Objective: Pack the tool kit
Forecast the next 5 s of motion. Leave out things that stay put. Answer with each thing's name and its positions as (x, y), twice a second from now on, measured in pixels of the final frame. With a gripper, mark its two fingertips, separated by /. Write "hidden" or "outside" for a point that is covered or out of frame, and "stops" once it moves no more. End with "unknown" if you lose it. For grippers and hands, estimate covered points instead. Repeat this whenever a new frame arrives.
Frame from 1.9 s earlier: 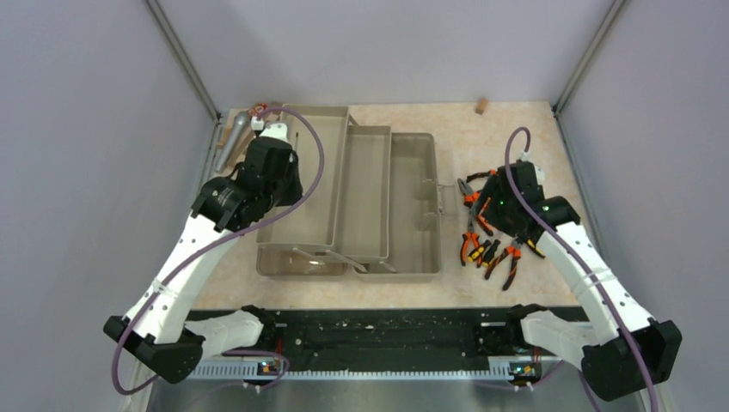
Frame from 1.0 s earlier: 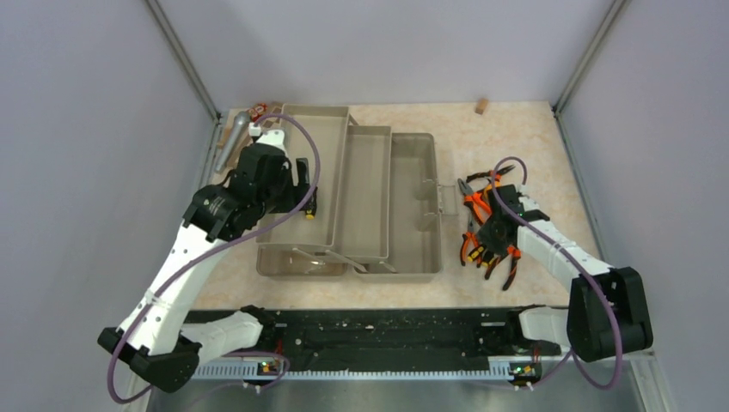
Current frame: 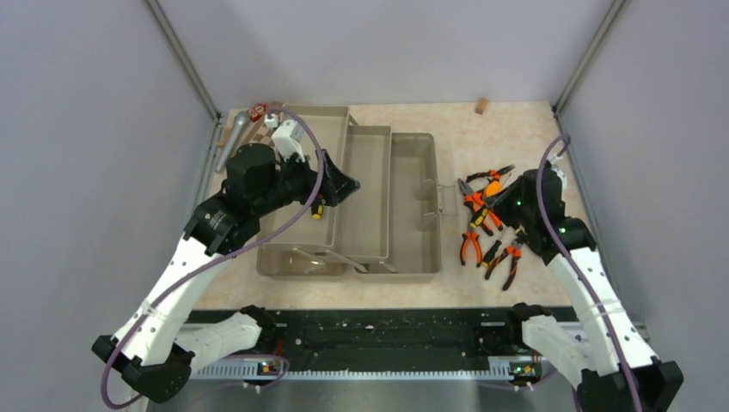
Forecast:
black and yellow screwdriver: (490, 203) (478, 178) (473, 172) (472, 174) (373, 149) (302, 157) hidden hidden (300, 181) stops
black and yellow screwdriver: (494, 247) (494, 247) (494, 247) (494, 247) (494, 247) (494, 247) (494, 247) (494, 247) (494, 241) (494, 207) (482, 194)
robot's left gripper: (333, 181)/(358, 183) (399, 193)/(424, 200) (440, 190)/(464, 199) (458, 193)/(463, 195) (370, 168)/(379, 169) (295, 175)/(305, 174) (288, 185)/(305, 185) (285, 181)/(316, 181) (306, 168)/(335, 169) (353, 170)/(379, 174) (415, 186)/(439, 196)
robot's right gripper: (488, 200)/(491, 203) (475, 175)/(477, 177) (467, 170)/(468, 172) (466, 173)/(468, 176) (479, 175)/(502, 189) (482, 209)/(509, 222) (487, 233)/(505, 241) (493, 237)/(502, 242) (497, 237)/(501, 239) (495, 198)/(499, 201) (479, 173)/(481, 175)

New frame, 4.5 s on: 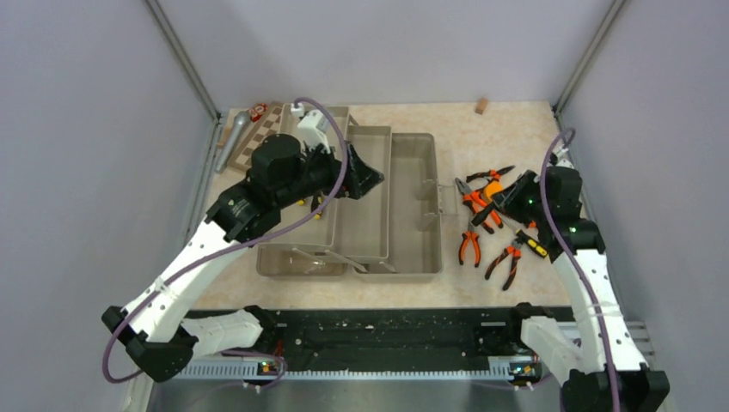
black and yellow screwdriver: (493, 205) (481, 193) (469, 181) (443, 172) (389, 162) (335, 153) (318, 154) stops
robot's left gripper: (357, 171)/(382, 175) (417, 186)/(441, 196) (445, 182)/(467, 195) (439, 189)/(448, 193) (331, 149)/(342, 150) (308, 159)/(318, 159) (294, 157)/(322, 157) (273, 161)/(307, 160) (270, 171)/(303, 170) stops
robot's right gripper: (495, 196)/(498, 199) (478, 173)/(480, 174) (461, 168)/(463, 170) (457, 166)/(464, 171) (478, 174)/(502, 184) (497, 202)/(524, 213) (502, 224)/(525, 235) (504, 227)/(524, 233) (507, 222)/(518, 224) (508, 222)/(520, 225) (513, 226)/(528, 233)

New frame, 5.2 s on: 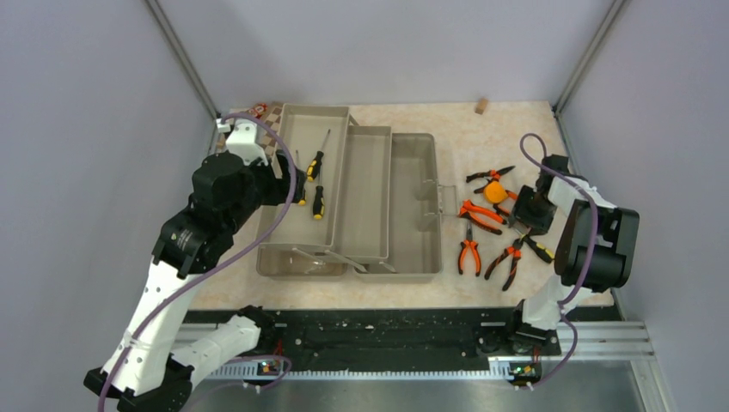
large black and yellow screwdriver: (533, 245) (524, 237) (515, 229) (508, 223) (505, 226) (503, 223) (501, 218) (504, 216) (506, 217) (506, 196) (491, 197)
orange tape measure: (493, 191) hidden hidden hidden (508, 180) (511, 180) hidden hidden (511, 180) (511, 180) hidden
robot's left gripper: (272, 173)/(304, 174) (272, 173)/(304, 173) (271, 169)/(303, 169) (270, 168)/(302, 167) (279, 166)/(310, 166) (293, 165)/(322, 167) (297, 166)/(325, 168) (292, 170)/(320, 172) (305, 173)/(331, 177) (361, 176)/(386, 186) (441, 195)/(464, 210)
robot's right gripper: (512, 228)/(528, 235) (513, 229)/(520, 232) (512, 219)/(514, 220) (503, 207)/(504, 207) (507, 205)/(508, 206) (508, 201)/(509, 201) (499, 205)/(500, 205) (495, 202)/(503, 205) (506, 204)/(507, 204) (507, 175)/(507, 175) (490, 172)/(490, 172)

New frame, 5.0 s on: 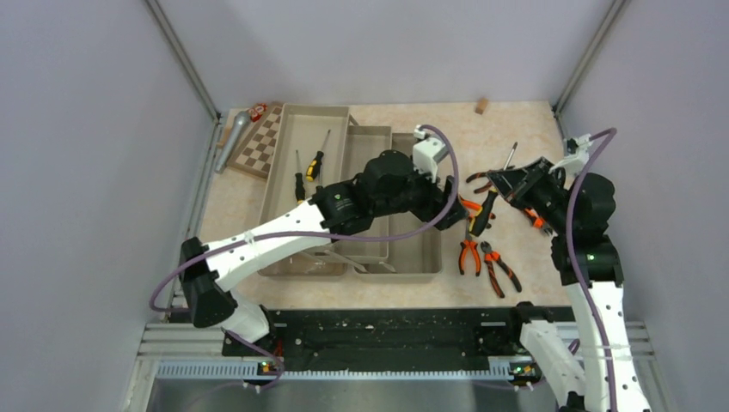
large black and yellow screwdriver: (490, 197) (486, 195) (458, 181) (395, 154) (316, 138) (287, 164) (289, 173) stops
robot's left gripper: (444, 196)/(468, 212) (471, 207)/(492, 221) (465, 214)/(474, 219) (381, 167)/(392, 171) (300, 159)/(311, 160) (281, 174)/(296, 174) (271, 174)/(304, 174) (264, 166)/(302, 165) (262, 173)/(299, 172) stops
robot's right gripper: (489, 172)/(489, 172) (483, 175)/(483, 175) (477, 177)/(485, 182) (479, 190)/(497, 201) (485, 203)/(507, 214) (496, 210)/(522, 221) (501, 209)/(528, 222) (504, 201)/(529, 216) (510, 179)/(532, 193) (501, 170)/(522, 182) (507, 174)/(526, 185)

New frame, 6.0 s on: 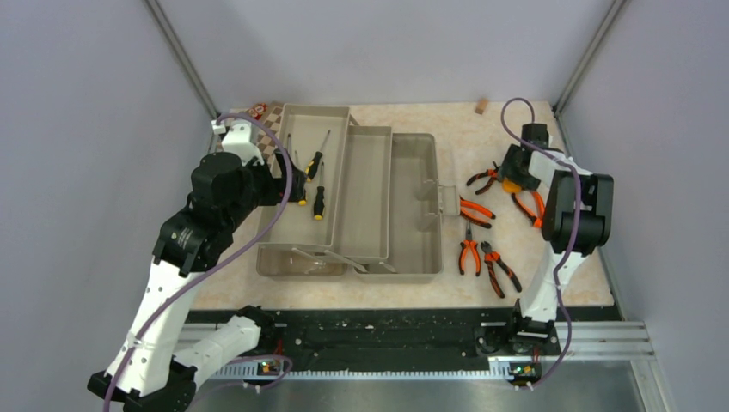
orange tape measure: (513, 183) (511, 181) (505, 169) (488, 165) (434, 170) (382, 187) (374, 195) (370, 199) stops
robot's left gripper: (267, 176)/(304, 174) (267, 176)/(303, 175) (271, 178)/(307, 177) (275, 179)/(310, 178) (268, 183)/(303, 181) (259, 187)/(295, 184) (248, 190)/(284, 186) stops
robot's right gripper: (503, 181)/(522, 188) (504, 177)/(523, 184) (493, 163)/(513, 170) (478, 155)/(500, 160) (420, 169)/(442, 165) (370, 190)/(390, 180) (356, 201)/(375, 190) (357, 199)/(377, 187) (367, 190)/(392, 176) (448, 189)/(472, 188) (481, 240)/(494, 244)

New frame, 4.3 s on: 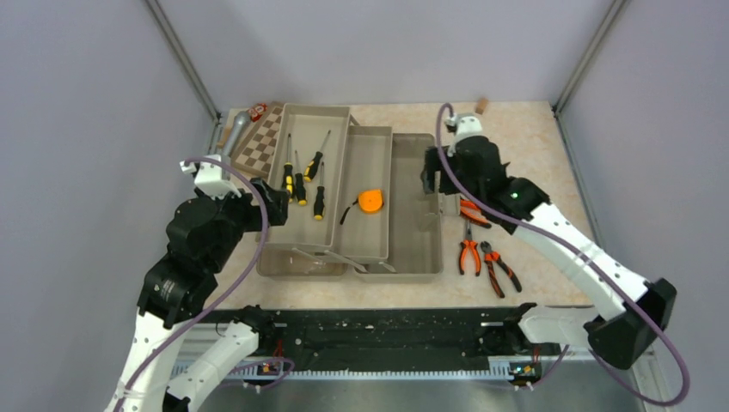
orange long-nose pliers: (469, 252) (469, 252) (469, 252) (463, 238) (456, 222) (449, 205) (419, 223) (411, 235) (407, 244) stops
robot's left gripper: (252, 194)/(288, 190) (250, 188)/(287, 184) (245, 188)/(282, 185) (240, 189)/(278, 185) (240, 188)/(278, 185) (240, 188)/(278, 184) (236, 189)/(275, 184) (231, 191)/(270, 186) stops
robot's right gripper: (423, 175)/(450, 170) (474, 229)/(492, 232) (474, 248)/(482, 250) (473, 253)/(476, 254) (485, 235)/(485, 236) (460, 212)/(461, 212) (423, 229)/(423, 229) (413, 246)/(414, 245) (408, 236)/(426, 232) (466, 229)/(487, 234) (482, 263)/(495, 270)

